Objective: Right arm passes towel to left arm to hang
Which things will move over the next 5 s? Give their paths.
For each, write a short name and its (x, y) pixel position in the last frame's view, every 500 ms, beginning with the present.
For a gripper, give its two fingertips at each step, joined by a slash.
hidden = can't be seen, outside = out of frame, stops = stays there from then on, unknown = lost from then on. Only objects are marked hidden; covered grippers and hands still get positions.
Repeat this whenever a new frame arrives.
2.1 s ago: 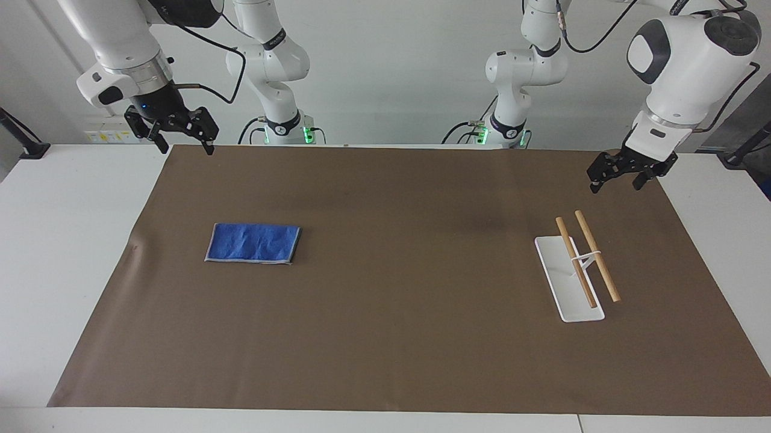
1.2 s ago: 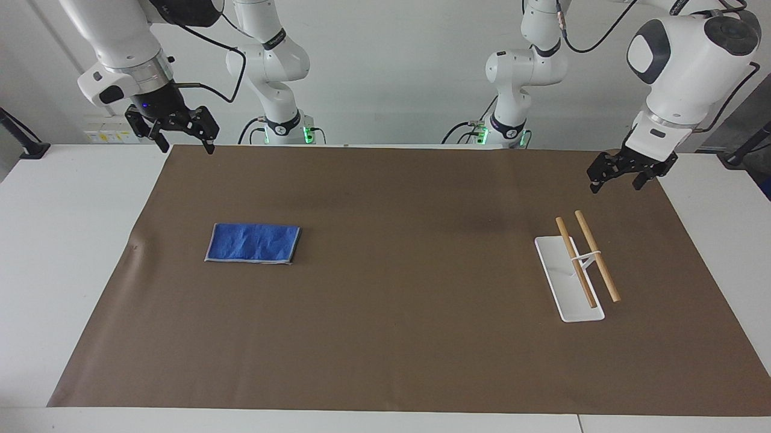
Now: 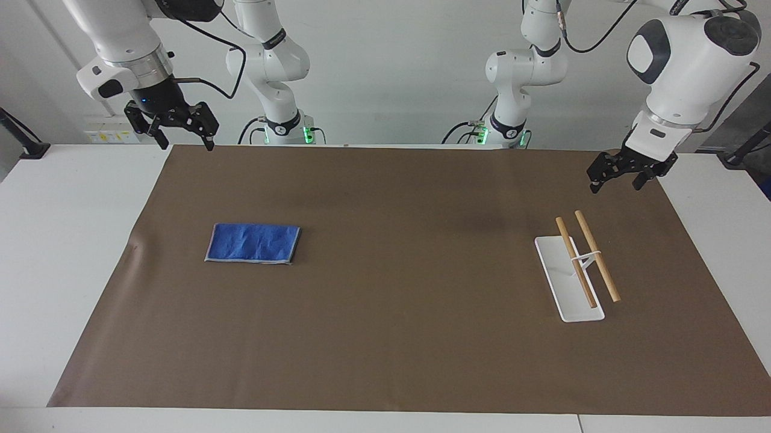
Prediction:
blue towel: (253, 243) (253, 243) (253, 243) (253, 243) (253, 243) (253, 243) (253, 243) (253, 243) (253, 243) (259, 247) (268, 252)
robot's right gripper: (167, 146)/(209, 148) (168, 146)/(210, 147) (169, 146)/(211, 147) (170, 149)/(212, 151) (178, 182)/(218, 183) (204, 224)/(240, 225) (221, 246)/(253, 246) (227, 244)/(258, 243) (229, 244)/(259, 243) (242, 246)/(246, 246) (251, 246)/(252, 246)

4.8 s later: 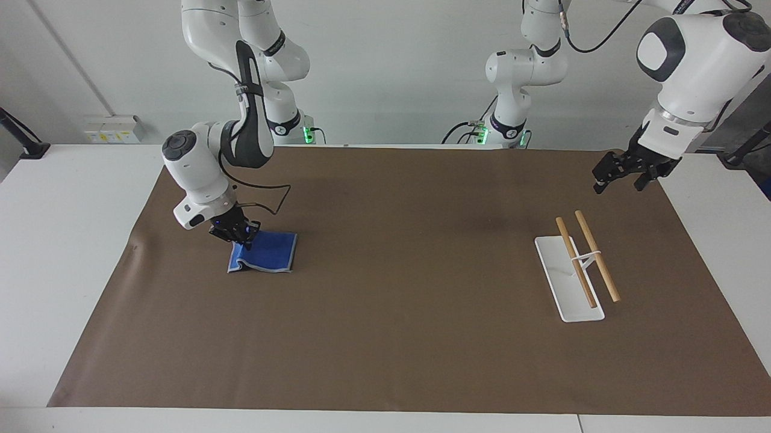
blue towel: (264, 251) (276, 253) (329, 251) (388, 246) (426, 237) (437, 232) (439, 231) (439, 233) (444, 239) (482, 263) (487, 265)
robot's left gripper: (600, 190)/(638, 187) (604, 201)/(631, 193) (576, 220)/(586, 205) (546, 237)/(537, 217) (511, 257)/(497, 237) (487, 249)/(473, 233) (481, 257)/(469, 241) (474, 258)/(471, 252) (474, 256)/(473, 256) (487, 261)/(487, 260) (519, 272)/(519, 271)
robot's right gripper: (247, 248)/(248, 248) (260, 244)/(262, 244) (318, 242)/(319, 242) (380, 239)/(380, 240) (413, 231)/(413, 232) (422, 227)/(422, 228) (424, 227)/(424, 227) (424, 227)/(424, 227) (424, 227)/(424, 228) (412, 232)/(411, 238) (351, 258)/(364, 257)

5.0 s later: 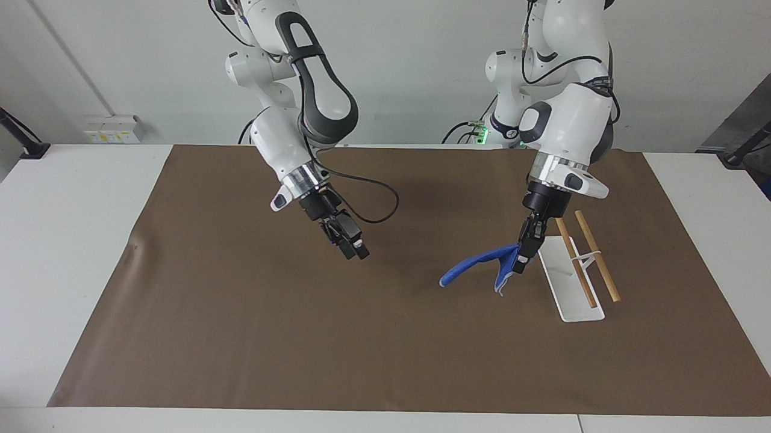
blue towel: (485, 265) (553, 282) (579, 282) (602, 279) (616, 275) (607, 278) (602, 279) (591, 276) stops
robot's left gripper: (518, 272)/(518, 271) (572, 279)/(572, 278) (622, 277)/(621, 277) (655, 273)/(655, 272) (677, 261)/(677, 261) (665, 266)/(664, 266) (653, 271)/(653, 270) (630, 275)/(630, 275) (629, 273)/(629, 273) (642, 271)/(642, 270) (632, 273)/(632, 272)
robot's right gripper: (352, 257)/(365, 257) (302, 274)/(329, 270) (245, 278)/(282, 273) (208, 254)/(247, 250) (185, 208)/(225, 207) (173, 179)/(213, 181) (157, 162)/(197, 166) (154, 162)/(194, 166) (163, 163)/(204, 166) stops

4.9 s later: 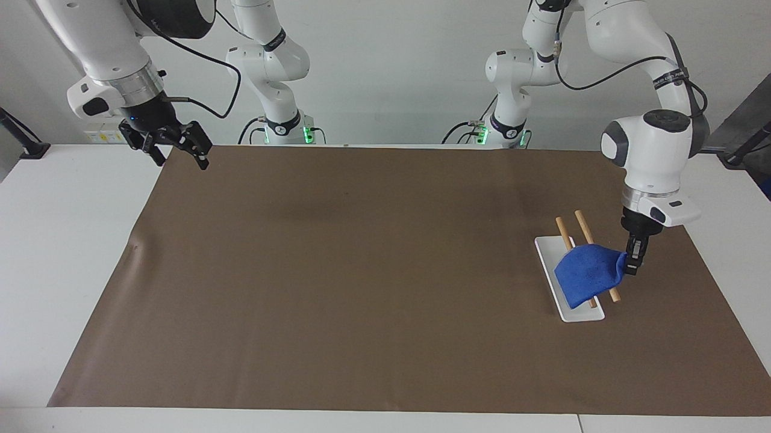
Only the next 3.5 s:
robot's left gripper: (632, 272)/(632, 272) (640, 280)/(642, 262) (657, 284)/(658, 261) (655, 286)/(656, 260) (627, 274)/(640, 247) (595, 238)/(625, 218) (598, 196)/(635, 182) (601, 171)/(640, 160)

